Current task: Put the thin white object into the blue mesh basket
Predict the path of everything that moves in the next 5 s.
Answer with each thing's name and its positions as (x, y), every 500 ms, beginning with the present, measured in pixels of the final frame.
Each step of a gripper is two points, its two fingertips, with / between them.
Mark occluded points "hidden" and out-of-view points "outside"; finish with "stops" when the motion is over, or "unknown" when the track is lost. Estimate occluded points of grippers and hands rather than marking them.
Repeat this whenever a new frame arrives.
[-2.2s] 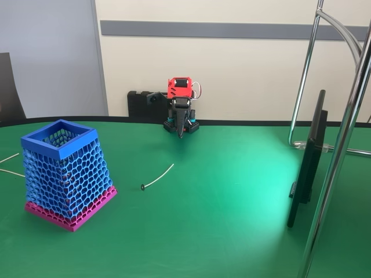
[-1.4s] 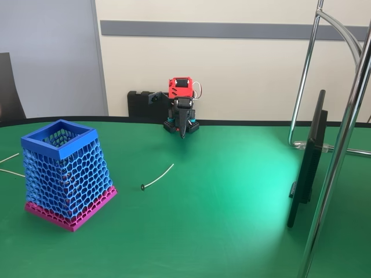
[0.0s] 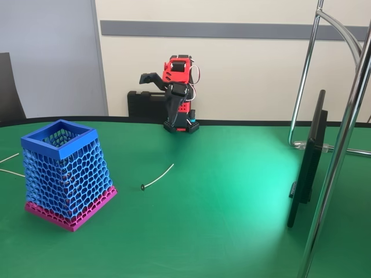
gripper: (172, 128)/(172, 128) (157, 135)/(157, 135) (141, 155)/(143, 155) (137, 168)/(144, 169) (144, 175)/(151, 177) (144, 183)/(149, 186) (143, 186)/(149, 188) (141, 186)/(147, 188) (141, 187)/(146, 189) (143, 187)/(147, 188) (144, 188)/(148, 189)

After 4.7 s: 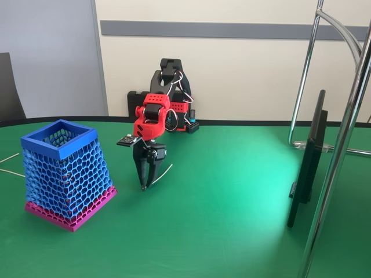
thin white wick with metal tab: (158, 179) (158, 179) (158, 179) (156, 178) (156, 178) (153, 167) (133, 138) (103, 101) (70, 80) (73, 114) (84, 128)
gripper: (144, 187)/(147, 189) (144, 189)/(148, 190) (143, 190)/(147, 191) (143, 190)/(144, 191) (142, 191)/(142, 191) (148, 179)/(149, 179) (128, 133)/(129, 133) (99, 77)/(100, 77) (67, 48)/(68, 48) (55, 92)/(56, 92) (78, 110)/(86, 108)

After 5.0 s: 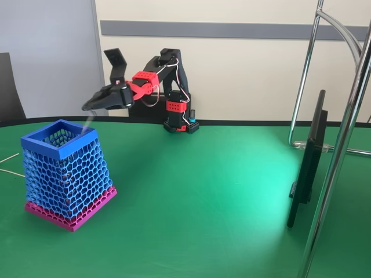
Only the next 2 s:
gripper: (81, 110)/(89, 109) (122, 108)/(134, 103) (172, 116)/(176, 111) (180, 130)/(180, 130) (180, 140)/(180, 140)

